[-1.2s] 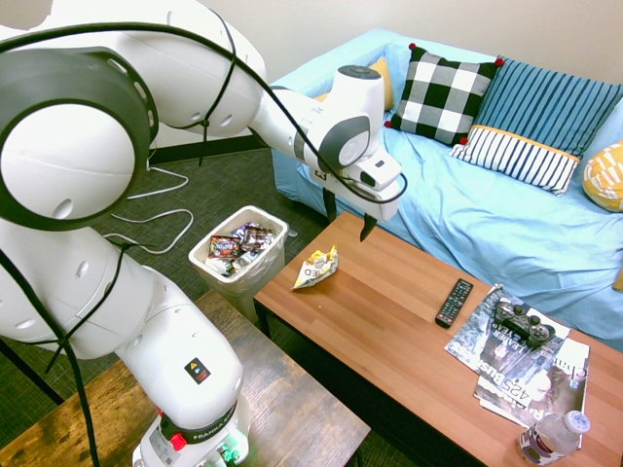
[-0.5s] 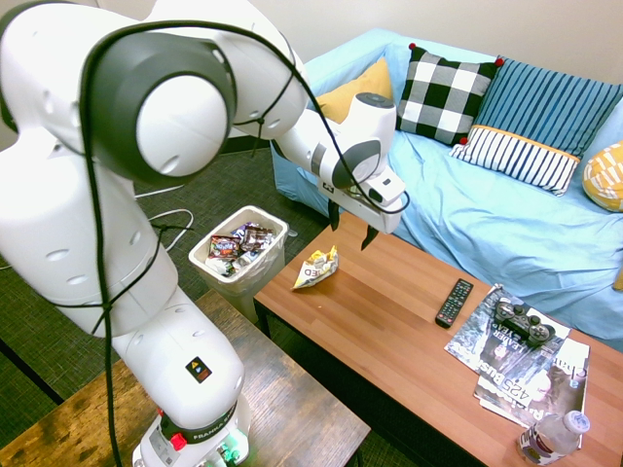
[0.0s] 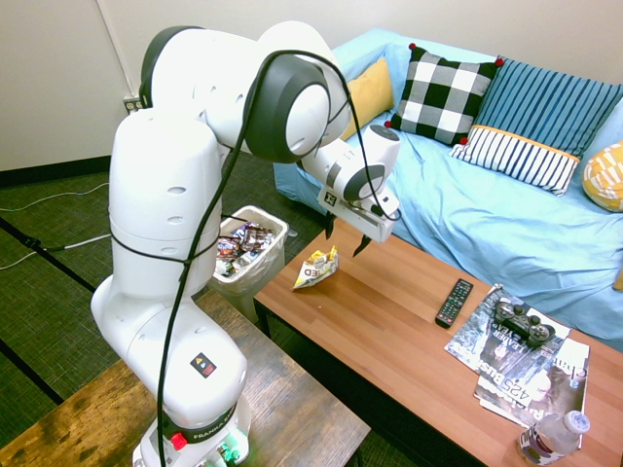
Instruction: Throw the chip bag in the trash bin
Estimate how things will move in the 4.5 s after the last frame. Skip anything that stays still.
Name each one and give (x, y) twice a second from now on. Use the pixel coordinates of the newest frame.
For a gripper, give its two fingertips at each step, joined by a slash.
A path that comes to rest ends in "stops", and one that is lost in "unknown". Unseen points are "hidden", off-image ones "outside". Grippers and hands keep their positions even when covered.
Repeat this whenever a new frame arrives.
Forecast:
yellow and white chip bag: (317, 269) (317, 269) (317, 269) (317, 269) (318, 269) (320, 261) (292, 233) (256, 219) (232, 225) (240, 243)
gripper: (356, 253)/(332, 237) (342, 263)/(319, 248) (334, 273)/(311, 258) (333, 272)/(310, 257) (329, 270)/(313, 259) (327, 261)/(320, 257) (299, 223)/(298, 222) (252, 200)/(252, 200) (231, 209)/(231, 209) (236, 207)/(231, 206)

